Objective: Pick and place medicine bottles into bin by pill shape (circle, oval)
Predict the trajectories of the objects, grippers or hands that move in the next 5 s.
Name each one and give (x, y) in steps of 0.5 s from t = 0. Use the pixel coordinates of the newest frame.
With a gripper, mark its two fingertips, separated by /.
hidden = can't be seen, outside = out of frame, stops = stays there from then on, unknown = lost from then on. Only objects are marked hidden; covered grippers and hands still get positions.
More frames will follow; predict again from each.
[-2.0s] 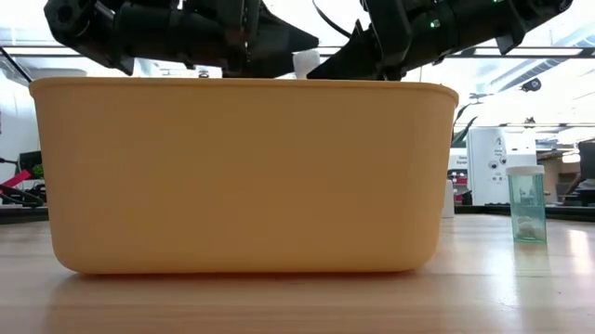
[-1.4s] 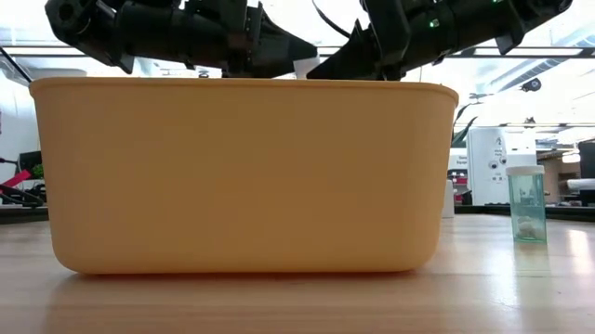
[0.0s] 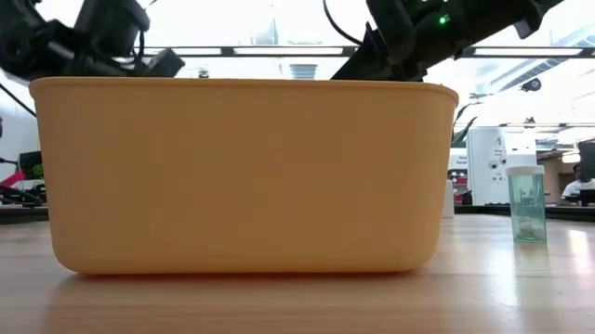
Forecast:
robot's left gripper: (212, 124)/(220, 123) (207, 156)/(215, 156) (208, 170)/(218, 170) (208, 170)/(219, 169) (215, 154)/(225, 152) (225, 74)/(232, 66) (220, 50)/(225, 39) (216, 17)/(221, 5) outside stops
robot's right gripper: (328, 84)/(340, 95) (327, 83)/(338, 94) (327, 83)/(338, 94) (327, 83)/(338, 94) (327, 83)/(339, 95) (350, 56)/(352, 89) (430, 44)/(436, 82) (507, 115)/(528, 130) (508, 157)/(535, 163) (513, 191)/(533, 191) (510, 181)/(524, 183)

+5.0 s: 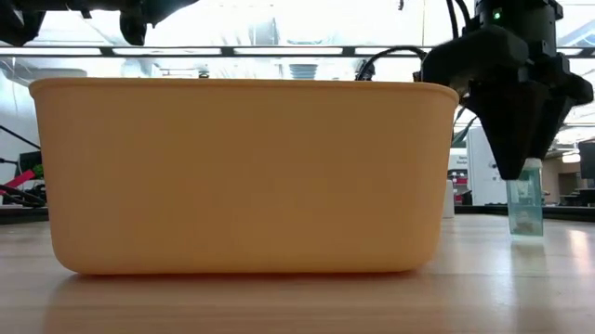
green bottle with white pills: (524, 198) (468, 134) (411, 71) (359, 21) (322, 26) hidden hidden hidden hidden hidden hidden
robot's right gripper: (510, 181)/(524, 183) (461, 68)/(471, 79) (405, 14)/(417, 33) outside/(364, 10) outside (290, 61)/(289, 76) (288, 111)/(287, 120) (305, 159)/(301, 163) (296, 156)/(292, 162) (299, 87)/(293, 105) (340, 22)/(328, 37)

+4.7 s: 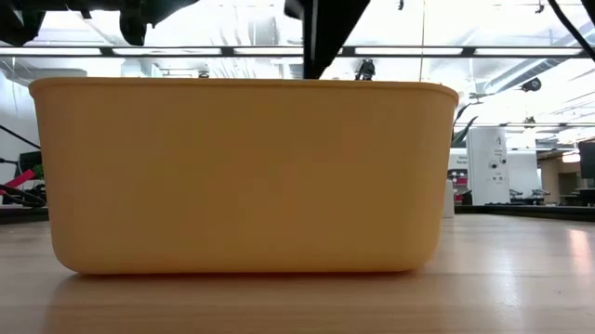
robot's left gripper: outside outside outside outside (206, 12)/outside outside outside outside outside outside outside
robot's right gripper: (321, 65)/(311, 82) (345, 2)/(334, 16) outside outside outside outside outside outside stops

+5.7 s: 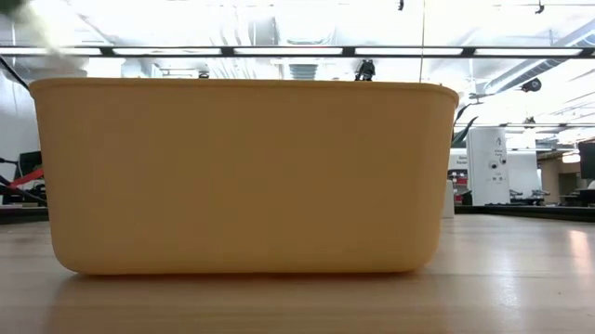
yellow translucent pill bottle: (40, 37) hidden hidden hidden hidden hidden hidden hidden hidden hidden (333, 18)
robot's left gripper: (12, 6)/outside outside outside outside outside outside outside outside outside outside outside

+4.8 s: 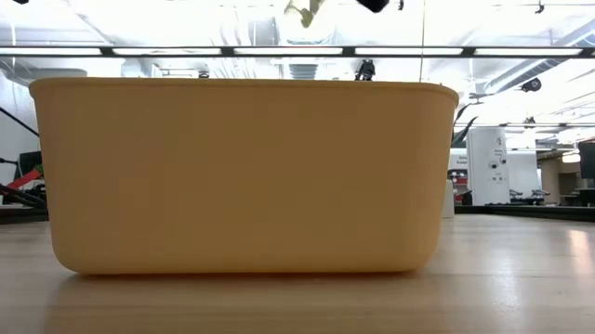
yellow translucent pill bottle: (309, 3) (368, 41) (372, 77) hidden hidden hidden hidden hidden hidden hidden hidden
robot's right gripper: outside (355, 0)/(352, 26) (352, 27)/(350, 52) (354, 96)/(352, 114) (348, 126)/(346, 142) (352, 132)/(348, 157) (348, 5)/(346, 55) (476, 35)/(473, 63) (587, 97)/outside outside outside

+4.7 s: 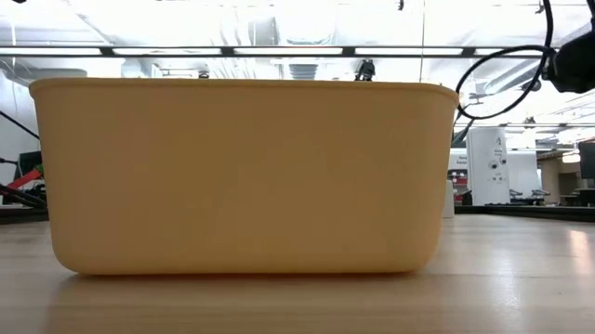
clear bottle with reddish pills: hidden hidden hidden hidden (567, 137) (415, 89) (341, 68) (287, 55) (245, 45) (244, 39) (242, 21)
robot's left gripper: outside outside outside outside outside outside (229, 36)/(221, 24) (243, 59)/(234, 47) (255, 68)/(245, 59) (252, 62)/(249, 59) (255, 47)/(252, 44)
robot's right gripper: outside outside outside outside (563, 136)/(579, 142) (399, 70)/(408, 79) (304, 77)/(313, 85) (246, 50)/(254, 58) (242, 37)/(250, 45) (243, 37)/(252, 47) outside

